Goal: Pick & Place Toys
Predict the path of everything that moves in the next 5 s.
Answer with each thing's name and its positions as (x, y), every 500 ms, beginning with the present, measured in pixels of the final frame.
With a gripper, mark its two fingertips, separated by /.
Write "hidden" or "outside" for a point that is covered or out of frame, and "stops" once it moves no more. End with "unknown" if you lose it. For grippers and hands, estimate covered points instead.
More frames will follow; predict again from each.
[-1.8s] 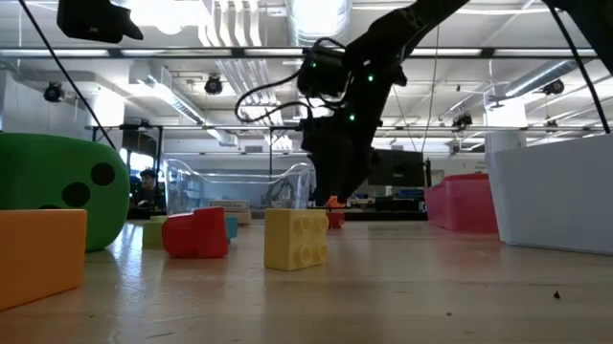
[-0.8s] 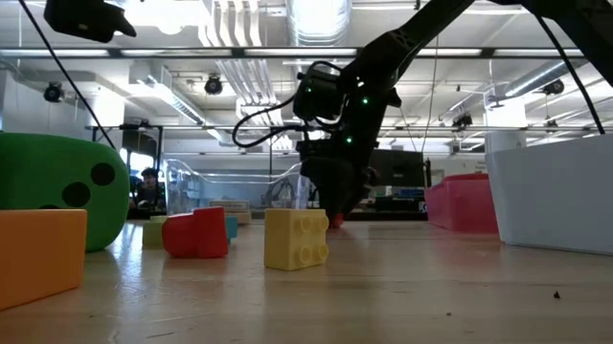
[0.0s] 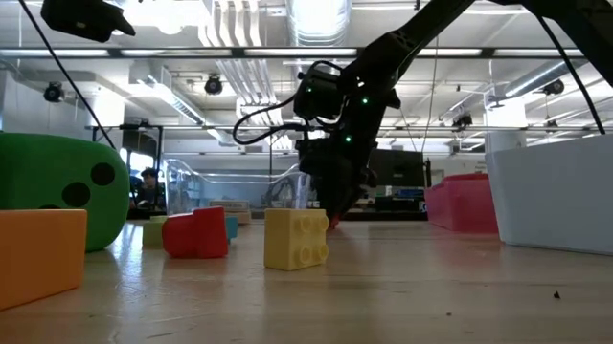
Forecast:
small red block: (330, 220) (397, 159) (463, 98) (530, 37) hidden hidden hidden hidden hidden hidden hidden
robot's left gripper: (131, 34)/outside (134, 35)/outside (131, 48)/outside (126, 55)/outside (125, 55)/outside (119, 67)/(140, 3) (107, 82)/(131, 22) (105, 81)/(130, 22) stops
robot's right gripper: (323, 226)/(330, 225) (343, 178)/(349, 182) (427, 86)/(433, 98) (534, 35)/(540, 50) outside outside outside outside outside outside outside

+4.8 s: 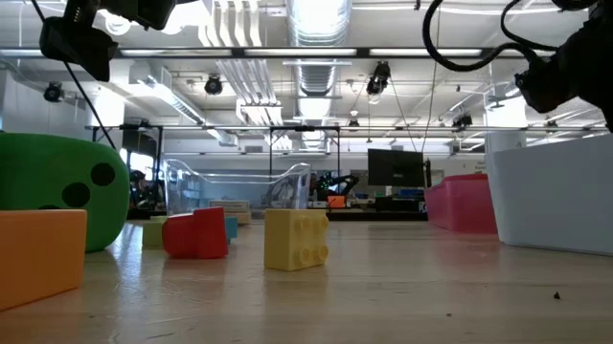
light green block: (159, 233) (159, 233) (159, 233) (159, 233) (159, 233) (161, 233) (161, 233) (162, 213) (195, 116) (248, 14) hidden
large green die: (59, 192) (59, 192) (59, 192) (59, 192) (56, 192) (54, 192) (50, 192) (46, 192) (41, 191) stops
robot's left gripper: (104, 81)/(128, 21) (114, 102)/(134, 49) (176, 154)/(164, 126) (175, 212)/(155, 211) (180, 231)/(160, 237) (190, 232)/(178, 237) (176, 242)/(164, 247) (158, 240)/(151, 241) (186, 146)/(186, 134) outside outside
robot's right gripper: outside outside (543, 24)/(555, 70) outside/(552, 40) outside/(558, 49) outside/(559, 49) outside/(559, 49) outside/(558, 47) outside outside outside

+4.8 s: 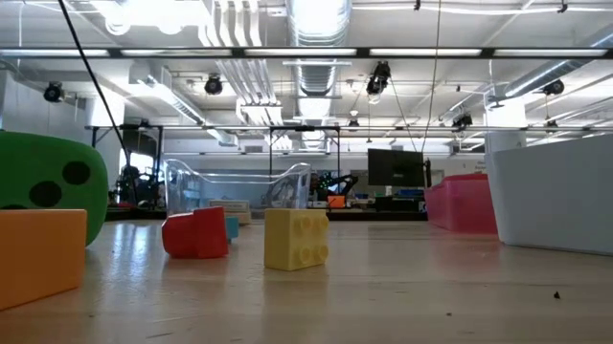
robot's left gripper: outside outside outside outside outside outside (223, 40)/outside (226, 40)/outside (229, 39)/outside (232, 43)/outside (232, 43)/outside
robot's right gripper: outside outside outside outside outside outside outside (599, 8)/(599, 24) outside (588, 174)/(603, 176) (578, 191)/(591, 190)

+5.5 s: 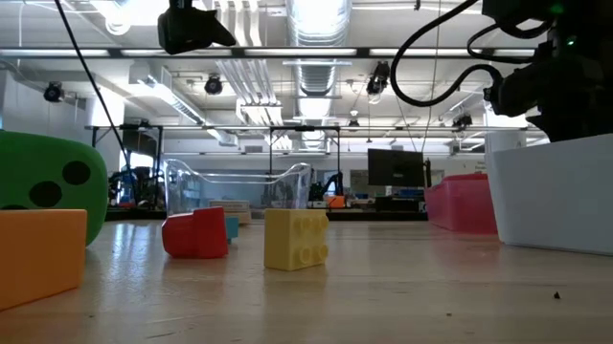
large red block: (195, 233) (195, 233) (195, 233) (195, 233) (195, 233) (195, 233) (187, 232) (176, 230) (174, 203) (308, 120) (440, 221)
large green die: (41, 191) (41, 191) (41, 191) (41, 191) (41, 191) (41, 191) (36, 191) (30, 190) (26, 190) stops
robot's left gripper: (232, 43)/outside (232, 43)/outside (231, 43)/outside (217, 62)/outside (174, 162)/(230, 120) (157, 221)/(225, 200) (162, 255)/(242, 238) (167, 253)/(208, 245) (166, 243)/(204, 235) (256, 114)/(282, 96) (303, 30)/(309, 20)
robot's right gripper: (577, 191)/(590, 191) (564, 190)/(596, 192) (557, 154)/(586, 165) (559, 109)/(579, 131) (555, 59)/(571, 81) (550, 64)/(556, 83) (554, 65)/(548, 83) (545, 66)/(536, 81) (533, 65)/(528, 80) (500, 12)/(495, 52) outside

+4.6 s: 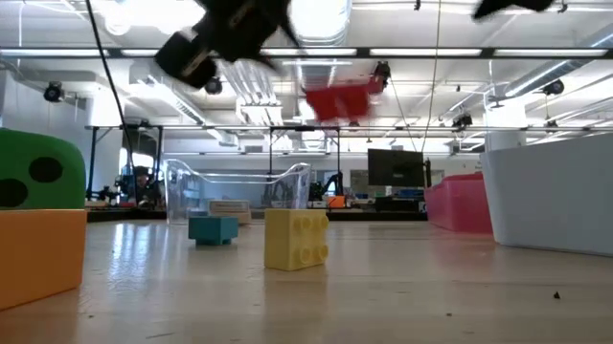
large red block: (341, 100) (440, 221) (443, 223) (443, 223) (443, 223) (443, 223) (442, 223) (441, 223) (440, 223) (438, 223) (427, 135)
robot's left gripper: (286, 76)/(304, 56) (302, 33)/(307, 26) (254, 25)/(258, 19) outside outside outside outside outside outside outside outside
robot's right gripper: outside/(476, 22) outside outside/(447, 46) (407, 97)/(443, 122) (414, 149)/(445, 160) (421, 173)/(450, 178) (423, 205)/(451, 202) (416, 230)/(444, 228) (429, 242)/(447, 239) (430, 236)/(440, 235) (419, 147)/(429, 155)

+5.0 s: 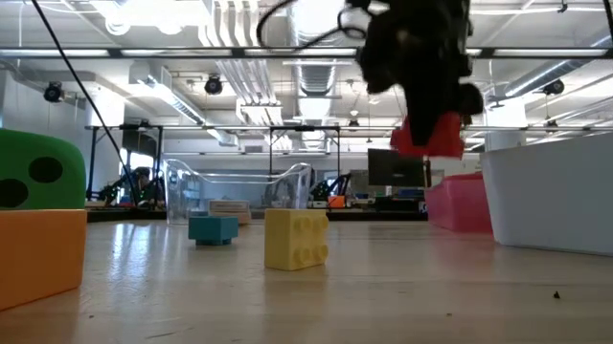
large red block: (427, 135) (485, 75) (565, 98) (611, 111) hidden hidden hidden hidden hidden hidden hidden
robot's left gripper: outside outside outside outside outside outside outside outside (180, 110)/(208, 76) (184, 197)/(229, 182) (195, 236)/(245, 228)
robot's right gripper: (419, 147)/(429, 155) (476, 81)/(483, 95) (603, 87)/(611, 101) outside outside outside outside outside (598, 25)/(610, 64) outside/(556, 38) (534, 12)/(555, 52)

